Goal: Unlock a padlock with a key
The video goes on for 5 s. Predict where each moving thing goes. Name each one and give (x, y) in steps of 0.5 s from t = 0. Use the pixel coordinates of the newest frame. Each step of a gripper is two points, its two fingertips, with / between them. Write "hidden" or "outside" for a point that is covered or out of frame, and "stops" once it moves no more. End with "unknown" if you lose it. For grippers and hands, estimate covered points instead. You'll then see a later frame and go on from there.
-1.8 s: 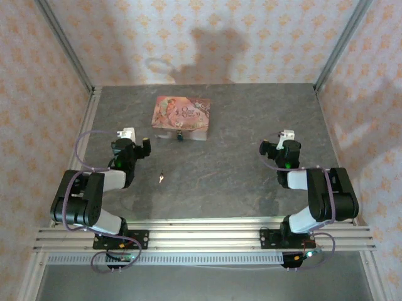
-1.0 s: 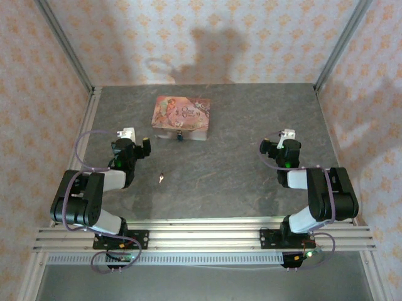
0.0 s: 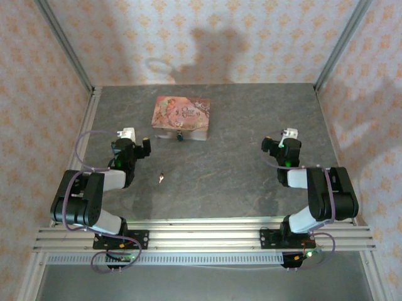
robot's left gripper: (124, 139)/(146, 139) (124, 125)/(140, 122) (139, 164)/(151, 163) (157, 170)/(166, 170) (158, 170)/(165, 171) (158, 170)/(165, 170) (160, 171)/(166, 171) (161, 172)/(166, 173) (163, 173)/(164, 173) (166, 174)/(166, 174) (174, 171)/(174, 171)
robot's right gripper: (266, 140)/(287, 139) (273, 119)/(291, 122) (222, 151)/(235, 151) (207, 166)/(219, 164) (208, 166)/(221, 166) (210, 164)/(223, 164) (209, 165)/(222, 164) (208, 165)/(221, 164) (207, 164)/(220, 163) (210, 160)/(222, 162) (216, 158)/(227, 162)

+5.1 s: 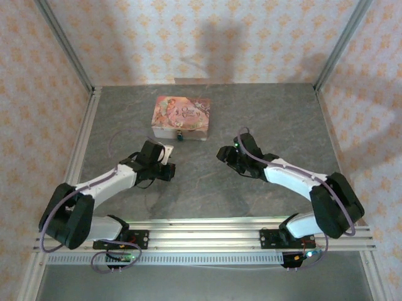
small metal key: hidden (180, 166) (190, 159) (193, 158) (196, 153) (200, 145) (203, 144) (205, 137) (193, 130) (191, 130) (188, 130)
robot's left gripper: (175, 171)/(175, 171) (180, 164)/(181, 164) (189, 160)/(189, 160) (193, 158)/(193, 159) (193, 158)/(193, 158) (182, 155)/(193, 164) (174, 169)/(186, 175) (179, 151)/(187, 154) (185, 136)/(190, 136) (186, 132)/(188, 130) (187, 131)/(189, 130)
robot's right gripper: (217, 157)/(227, 161) (210, 153)/(217, 158) (197, 148)/(202, 154) (193, 151)/(196, 154) (192, 153)/(192, 153) (195, 147)/(195, 147) (200, 134)/(200, 134) (201, 129)/(201, 129) (190, 123)/(190, 123) (187, 124)/(187, 124) (184, 124)/(184, 124)

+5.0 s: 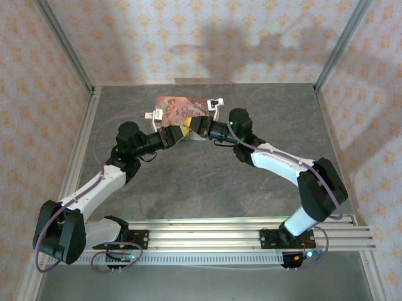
small metal key: (188, 130) (186, 136) (183, 142) (183, 141) (182, 140) (180, 140) (179, 140) (179, 140) (178, 140) (177, 140) (154, 162)
robot's left gripper: (187, 131)/(189, 130) (185, 136)/(186, 136) (183, 143)/(183, 143) (182, 142)/(182, 142) (181, 141)/(181, 141) (181, 141)/(181, 141) (173, 139)/(177, 139) (176, 141)/(178, 141) (178, 141)/(178, 141) (175, 144)/(175, 144) (153, 163)/(153, 163)
robot's right gripper: (184, 124)/(184, 124) (180, 125)/(183, 125) (181, 129)/(183, 129) (179, 134)/(181, 134) (180, 136)/(180, 135) (180, 137)/(180, 137) (180, 138)/(180, 138) (178, 136)/(178, 136) (177, 135)/(177, 135) (177, 133)/(181, 132) (178, 149)/(187, 148)

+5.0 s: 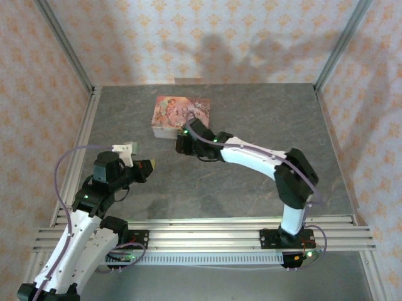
small metal key: (154, 162) (149, 166) (150, 165) (151, 165) (151, 165) (153, 165) (158, 166) (167, 166) (177, 160) stops
pink illustrated box: (181, 118) (181, 118) (181, 118) (181, 118) (181, 118) (181, 117) (182, 122) (183, 128) stops
robot's left gripper: (153, 162)/(153, 162) (148, 167)/(149, 167) (150, 168)/(150, 168) (150, 167)/(151, 167) (151, 167)/(151, 167) (151, 168)/(152, 168) (156, 169)/(156, 169) (166, 168)/(166, 168) (178, 161)/(178, 161) (179, 160)/(179, 160) (175, 160)/(175, 160)
robot's right gripper: (178, 149)/(187, 147) (178, 147)/(186, 146) (171, 140)/(181, 139) (172, 138)/(182, 137) (173, 138)/(182, 138) (177, 136)/(180, 136) (179, 143)/(181, 143) (181, 150)/(183, 149) stops

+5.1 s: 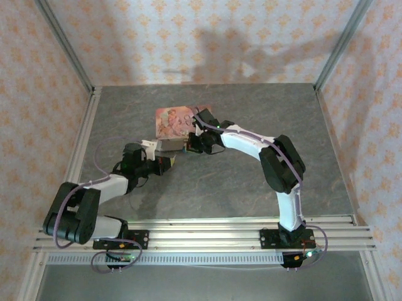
robot's right gripper: (186, 151)/(186, 151) (183, 153)/(192, 151) (184, 148)/(194, 146) (182, 149)/(191, 147) (183, 148)/(189, 147) (183, 148)/(186, 147) (182, 153)/(184, 152) (181, 148)/(183, 147) stops

